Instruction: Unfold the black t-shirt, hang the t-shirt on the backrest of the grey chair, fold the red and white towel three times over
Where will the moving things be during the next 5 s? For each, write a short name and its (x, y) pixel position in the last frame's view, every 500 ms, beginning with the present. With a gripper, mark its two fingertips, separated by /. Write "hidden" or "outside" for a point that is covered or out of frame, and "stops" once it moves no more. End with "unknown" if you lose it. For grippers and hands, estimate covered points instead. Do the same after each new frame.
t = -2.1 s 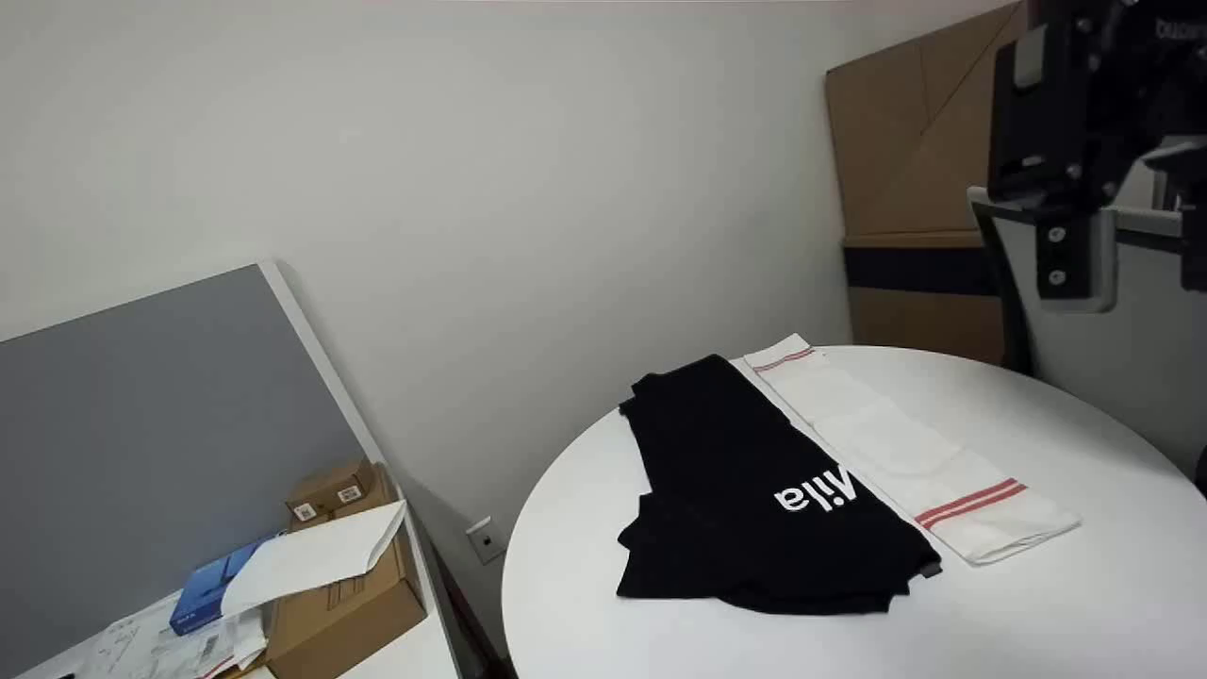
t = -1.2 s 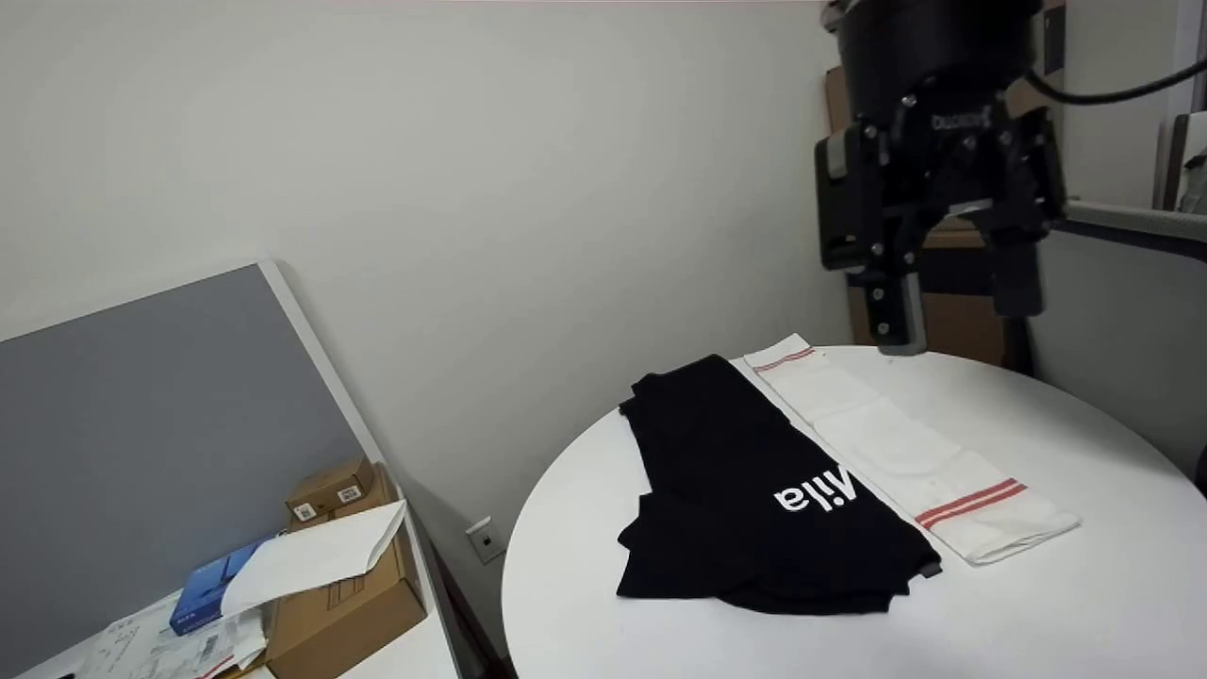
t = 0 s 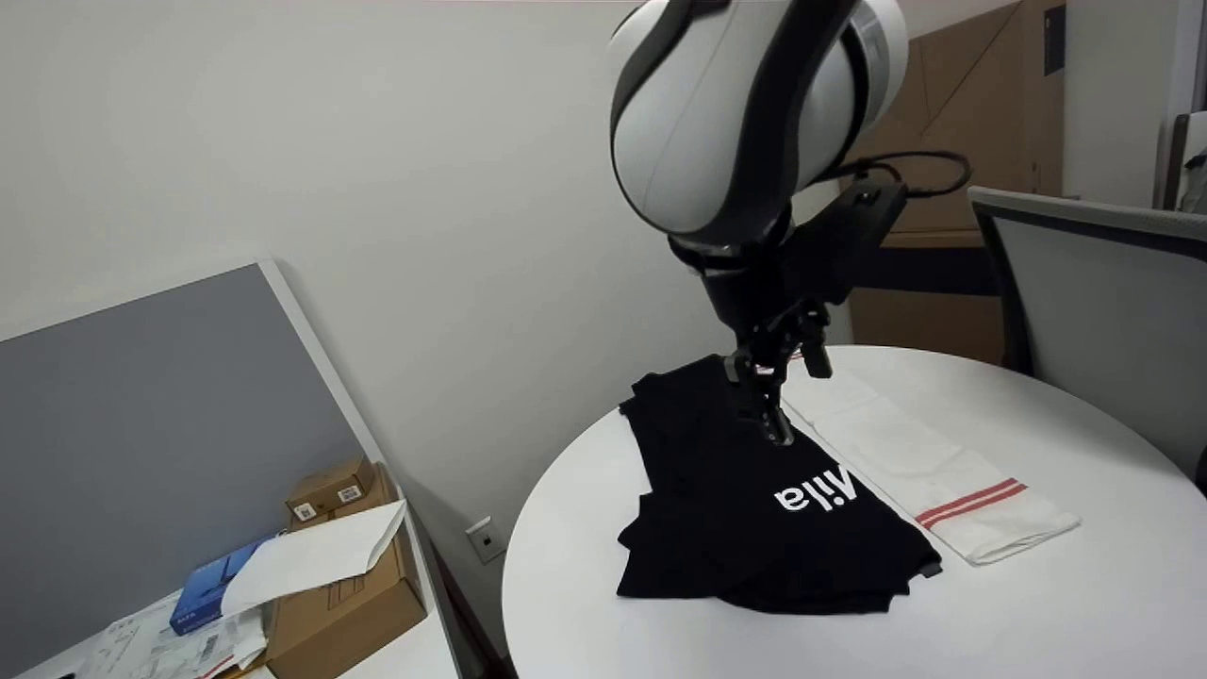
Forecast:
gripper: (821, 377)/(785, 437) (786, 417)/(762, 478) (762, 464)/(744, 528) (760, 499)/(748, 566) (749, 527)/(739, 592) (753, 555)/(746, 593) (752, 579)/(750, 592) (732, 571)/(732, 573) (719, 533)/(714, 555) (723, 543)/(721, 555) (732, 539)/(723, 585)

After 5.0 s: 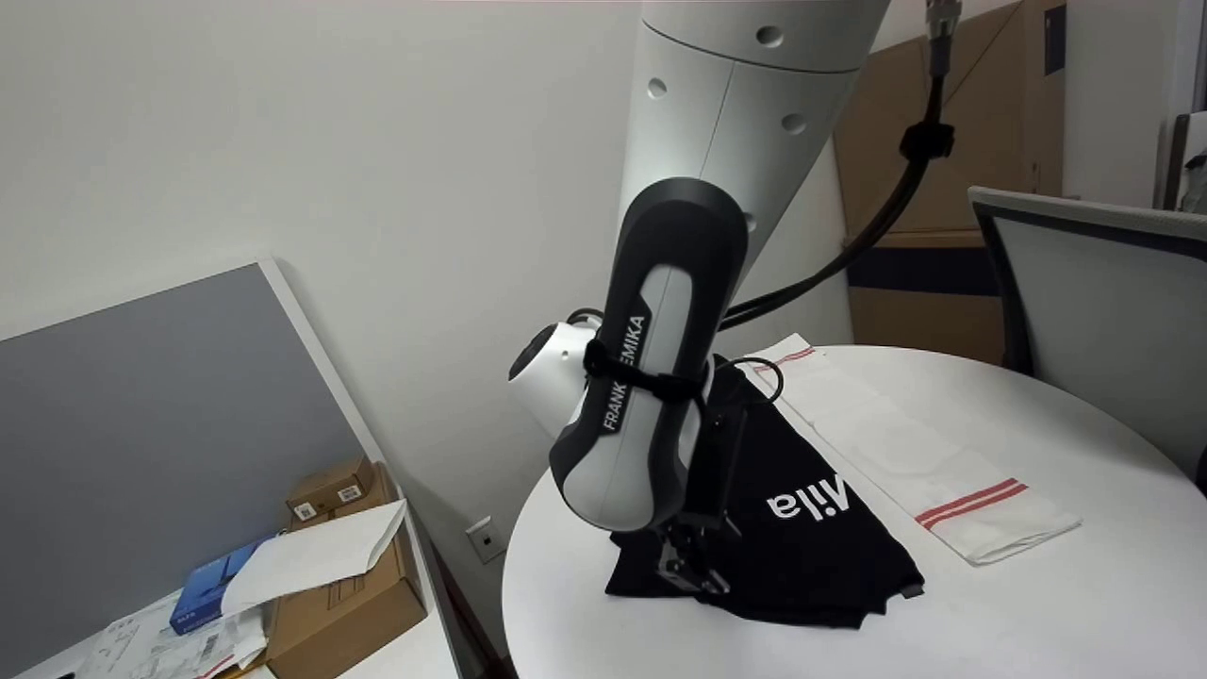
black t-shirt: (751, 507) (751, 507) (751, 507) (751, 507) (751, 506) (752, 504) (756, 502) (784, 480) (826, 496) stops
gripper: (732, 539)/(723, 585) (735, 544)/(721, 606) (720, 564)/(706, 611) (717, 567)/(704, 602) (705, 573)/(705, 574) (704, 510)/(704, 510) (792, 404)/(791, 404) (950, 327)/(949, 328) (1059, 325)/(1017, 328) (1062, 332)/(972, 344) (1032, 391)/(934, 400)

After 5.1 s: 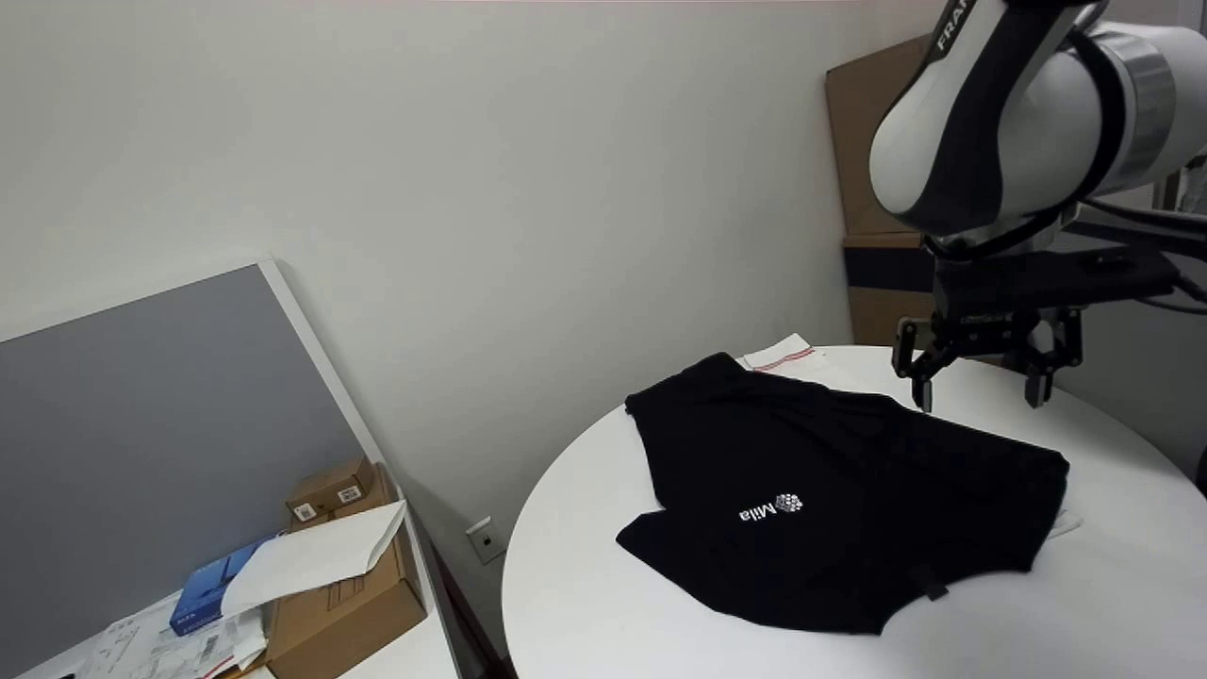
black t-shirt: (826, 496) (826, 496) (826, 496) (826, 496) (826, 496) (822, 491) (817, 482) (812, 452) (915, 406) (979, 297) (981, 223)
gripper: (1030, 401)/(931, 408) (988, 488)/(886, 467) (957, 538)/(865, 501) (994, 577)/(903, 548) (964, 573)/(902, 556) (921, 561)/(908, 558) (896, 523)/(896, 523) (903, 400)/(903, 400) (938, 252)/(938, 252) (933, 14)/(933, 14) outside

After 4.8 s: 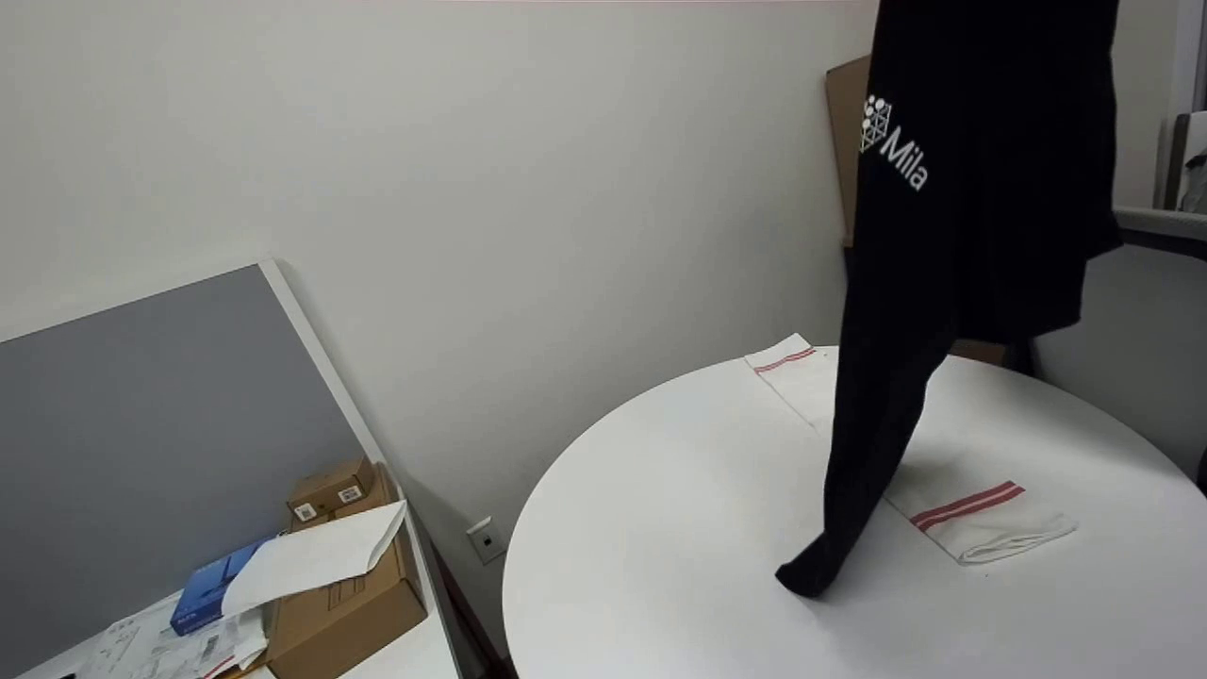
black t-shirt: (952, 217) (1023, 231) (1033, 253) (1040, 285) (1056, 319) (1042, 363) stops
gripper: outside outside outside outside outside outside outside/(1173, 40) (1107, 65)/(1020, 97) (1078, 278)/(1008, 310) (1050, 437)/(994, 495) (1065, 433)/(1027, 498)

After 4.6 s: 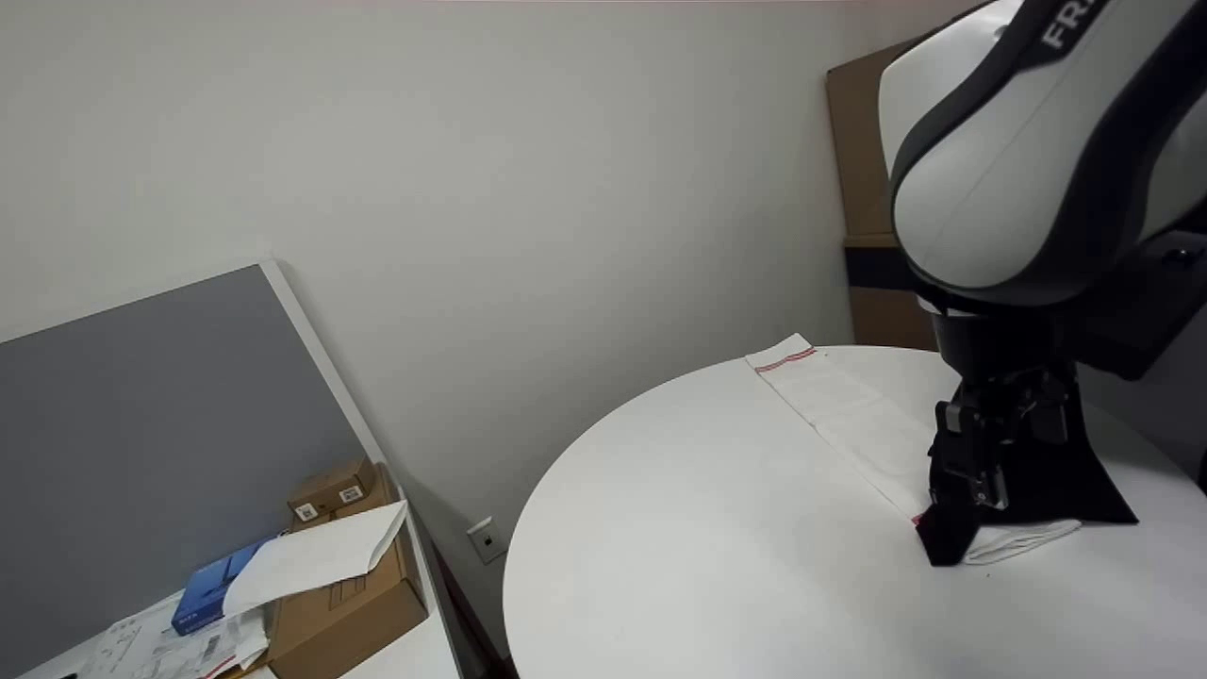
gripper: (1046, 440)/(992, 499) (1066, 431)/(1034, 497) (1022, 437)/(999, 499) (995, 490)/(976, 552) (988, 502)/(971, 561) (989, 518)/(975, 571) (990, 545)/(985, 564) (989, 547)/(986, 561) (1009, 519)/(995, 566) (1040, 504)/(1021, 562) (1029, 528)/(1022, 560)

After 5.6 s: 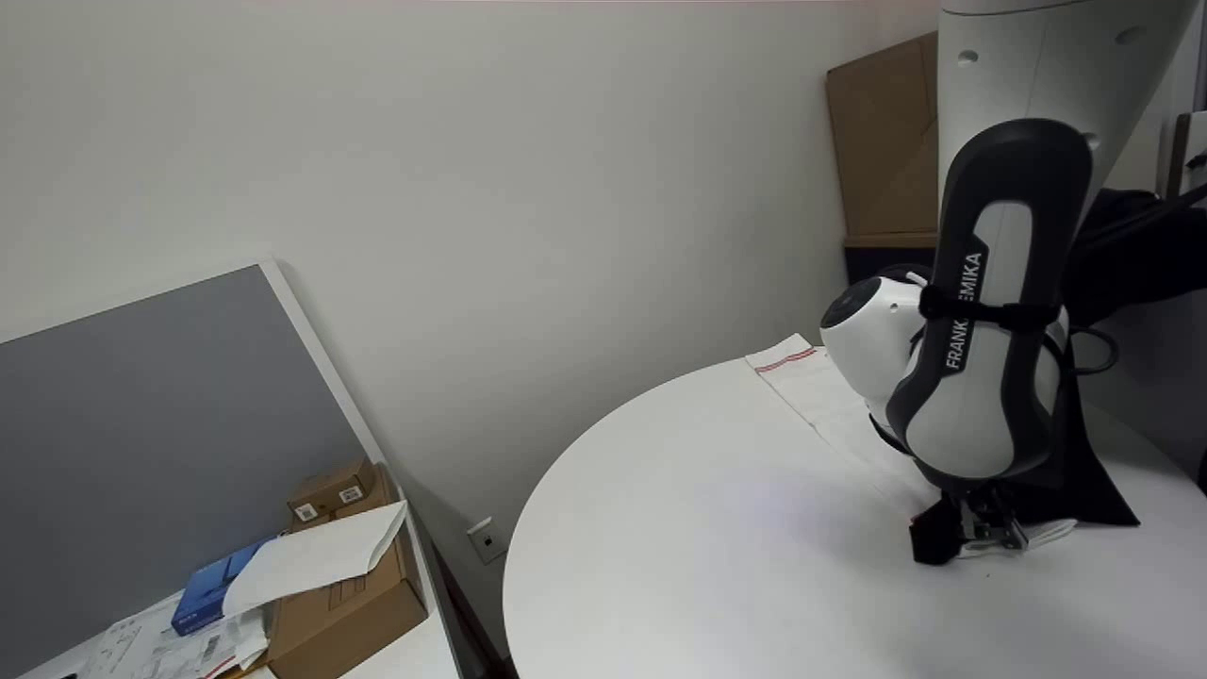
white towel with red stripes: (903, 451) (889, 472) (868, 531) (829, 564) (811, 568) (793, 572) (777, 563) (777, 468) (801, 436) (810, 395) (813, 390)
gripper: (1015, 542)/(1014, 544) (980, 572)/(979, 574) (898, 633)/(898, 635) (829, 654)/(829, 656) outside outside (714, 472)/(713, 474) (752, 313)/(751, 315) (801, 268)/(800, 269) (810, 199)/(810, 200) (818, 205)/(818, 207)

